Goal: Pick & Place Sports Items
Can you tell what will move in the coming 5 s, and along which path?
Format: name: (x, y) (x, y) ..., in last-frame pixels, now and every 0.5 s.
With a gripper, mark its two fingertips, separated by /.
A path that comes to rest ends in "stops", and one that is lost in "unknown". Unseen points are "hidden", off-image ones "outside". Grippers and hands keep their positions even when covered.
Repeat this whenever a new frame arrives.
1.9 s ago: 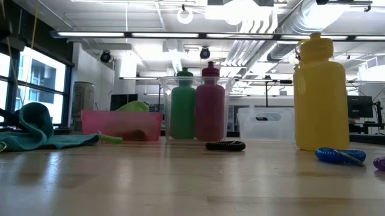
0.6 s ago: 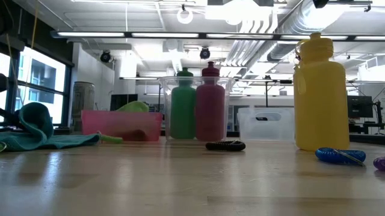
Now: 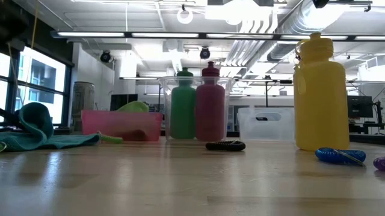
purple coil keychain: hidden hidden hidden hidden hidden (202, 2) (217, 9) (231, 9) (240, 3) (244, 2) (246, 3)
robot's left gripper: outside outside outside outside outside outside (225, 0)/(225, 0) outside outside outside outside

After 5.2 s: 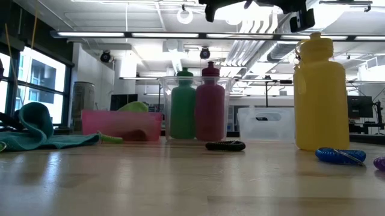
purple coil keychain: (248, 2) (248, 1) (248, 1) (248, 1) (252, 19) (258, 48) (264, 78) (267, 99) (260, 136) stops
robot's right gripper: outside/(255, 1) outside outside outside (248, 5)/(248, 6) (261, 47)/(261, 48) (261, 78)/(262, 78) (264, 97)/(264, 97) (263, 96)/(266, 98) (265, 50)/(267, 57) outside/(287, 7)

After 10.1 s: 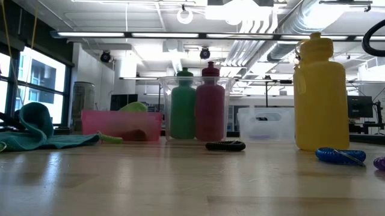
blue coil keychain: hidden hidden hidden hidden hidden (269, 1) (266, 10) (260, 38) (254, 75) (254, 97) (253, 106)
robot's right gripper: outside outside outside outside outside (267, 0)/(267, 0) (259, 21)/(259, 22) (256, 48)/(256, 48) (252, 86)/(253, 86) (257, 103)/(257, 103) (255, 101)/(258, 103)

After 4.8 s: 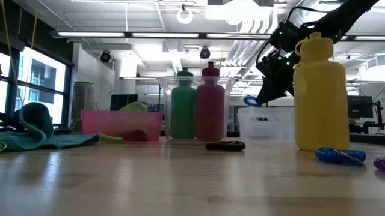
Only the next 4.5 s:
blue coil keychain: (252, 101) (255, 115) (258, 128) (259, 133) stops
robot's right gripper: (256, 102)/(258, 103) (257, 86)/(261, 89) (278, 56)/(282, 65) outside/(294, 7) outside outside outside outside outside outside

